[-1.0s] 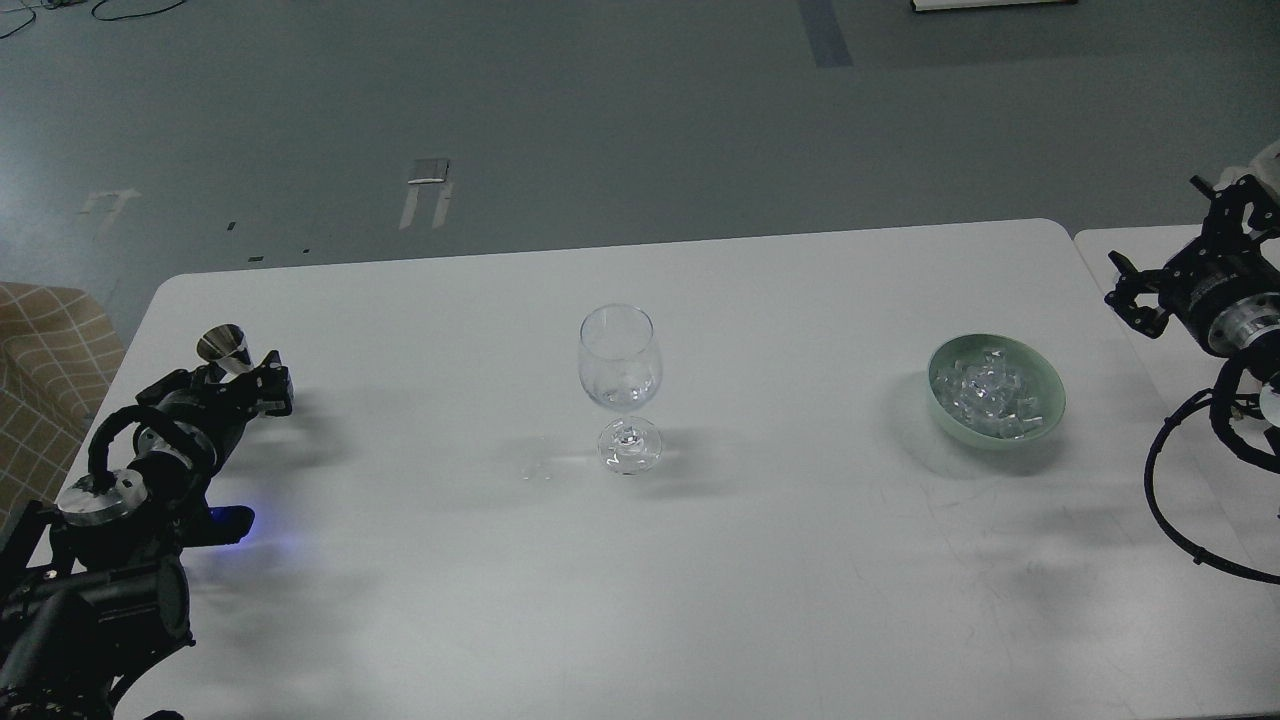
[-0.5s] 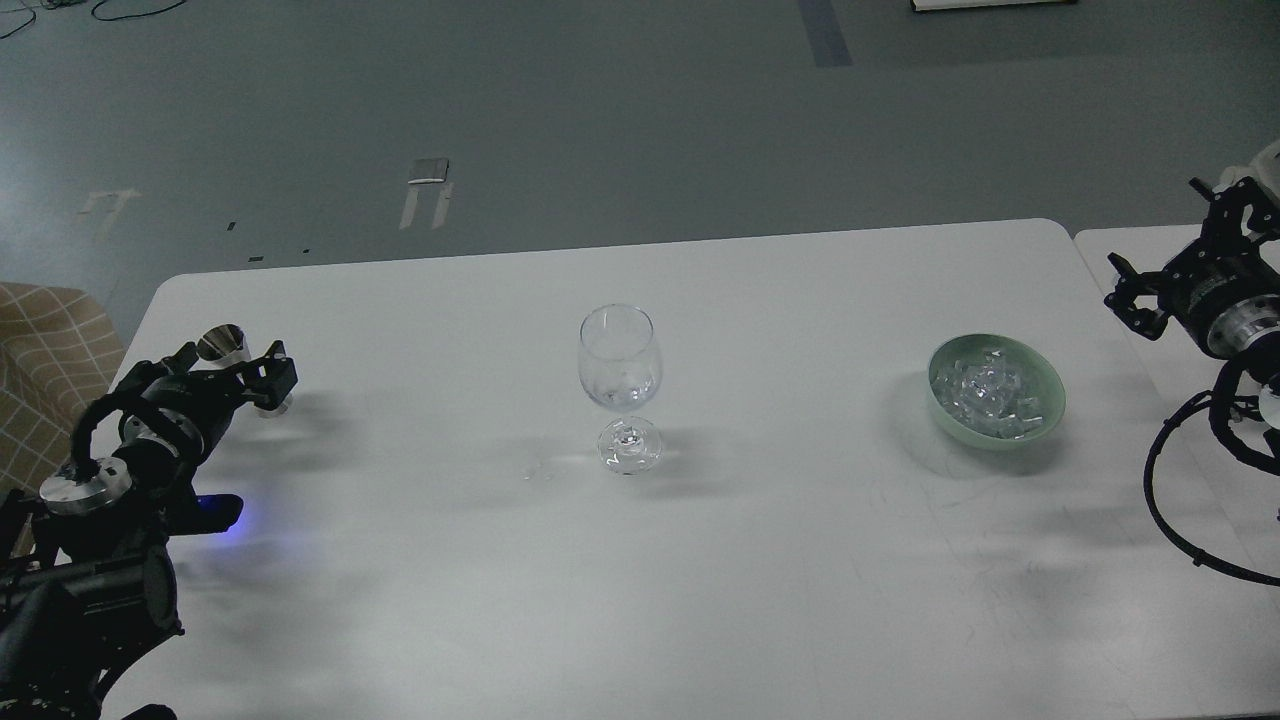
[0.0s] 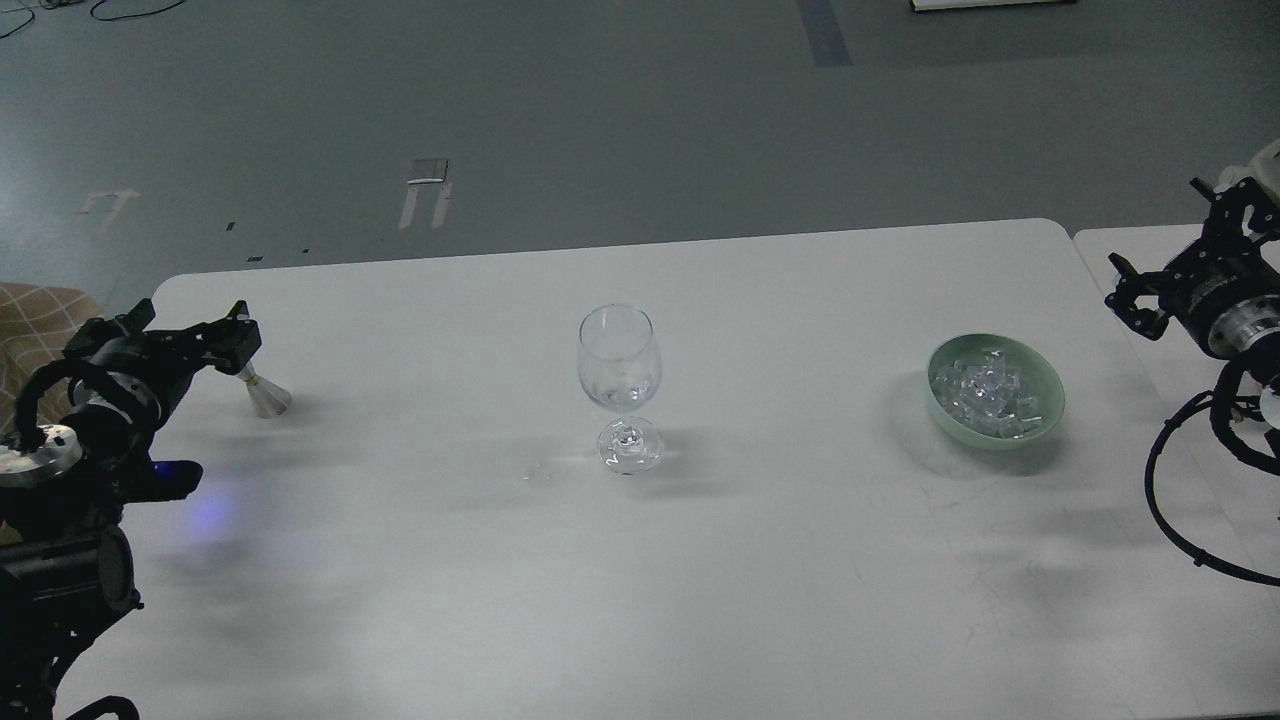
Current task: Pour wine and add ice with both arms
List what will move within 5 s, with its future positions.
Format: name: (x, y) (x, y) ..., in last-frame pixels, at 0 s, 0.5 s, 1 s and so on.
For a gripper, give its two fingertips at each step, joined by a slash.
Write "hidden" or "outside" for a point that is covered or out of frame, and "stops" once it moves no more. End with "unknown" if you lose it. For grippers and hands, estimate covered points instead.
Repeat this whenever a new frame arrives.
robot's left gripper: (143, 299)/(231, 300) (146, 143)/(247, 169) (217, 66)/(292, 153) (225, 51)/(295, 140) (202, 15)/(293, 95) (208, 2)/(303, 83) outside/(306, 69) outside/(301, 69) (209, 12)/(303, 92) (209, 24)/(302, 102) (209, 27)/(302, 104)
robot's right gripper: (1195, 191)/(1118, 258) (1201, 189)/(1123, 256) (1205, 181)/(1122, 247) (1231, 109)/(1139, 182) (1254, 47)/(1171, 138) (1165, 1)/(1160, 88) (1075, 96)/(1157, 99) (996, 270)/(1056, 255) (980, 379)/(1032, 359) (957, 389)/(1009, 372) (964, 402)/(1002, 388)

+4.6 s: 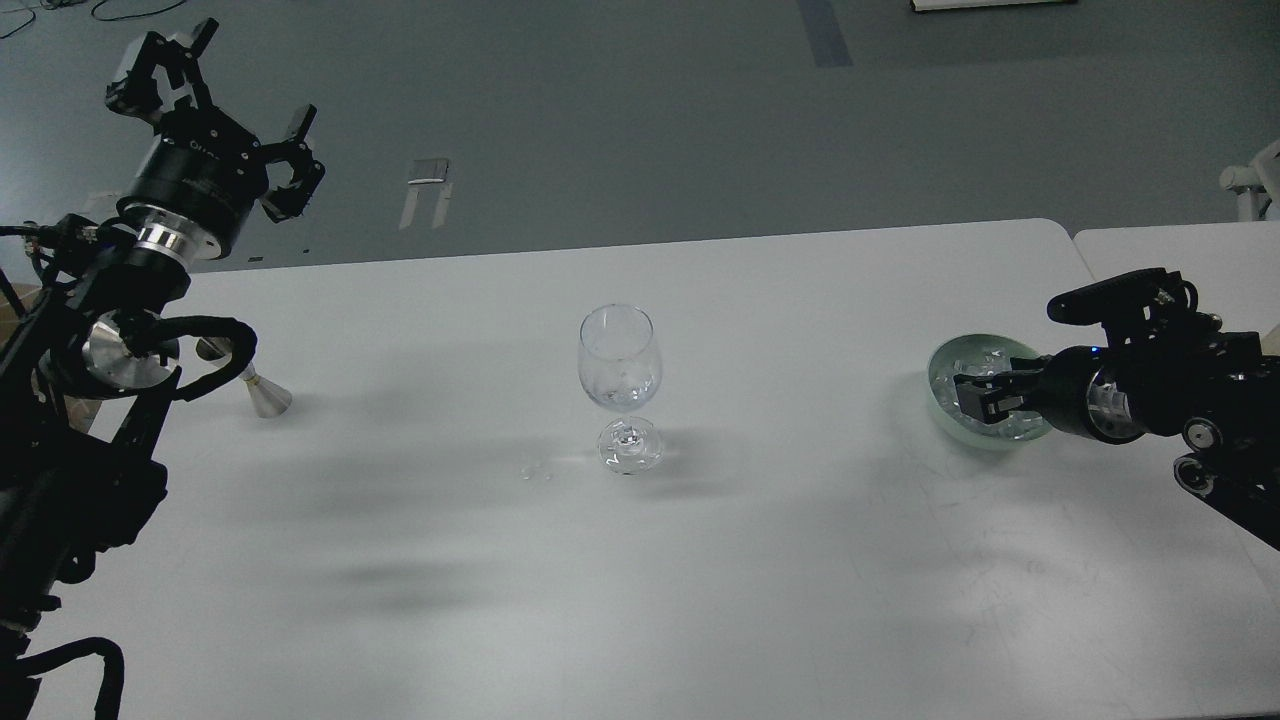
clear ice cube: (982, 392) (982, 392) (981, 389) (976, 346) (891, 249) (698, 194) (600, 223) (620, 256) (624, 311) (625, 386) (624, 390)
robot's left gripper: (210, 26)/(303, 103) (208, 26)/(301, 103) (208, 28)/(301, 105) (207, 27)/(301, 104) (207, 24)/(300, 102) (192, 18)/(287, 97) (191, 21)/(286, 100) (190, 24)/(285, 102) (190, 24)/(285, 102) (188, 22)/(283, 100) (185, 32)/(278, 109)
robot's right gripper: (957, 390)/(1009, 374) (965, 402)/(1003, 388) (982, 391)/(997, 386) (975, 378)/(977, 377) (915, 248)/(918, 247) (645, 177)/(647, 176) (582, 242)/(585, 241) (604, 272)/(610, 270) (600, 283)/(630, 275) (586, 275)/(632, 265) (605, 67)/(681, 94)

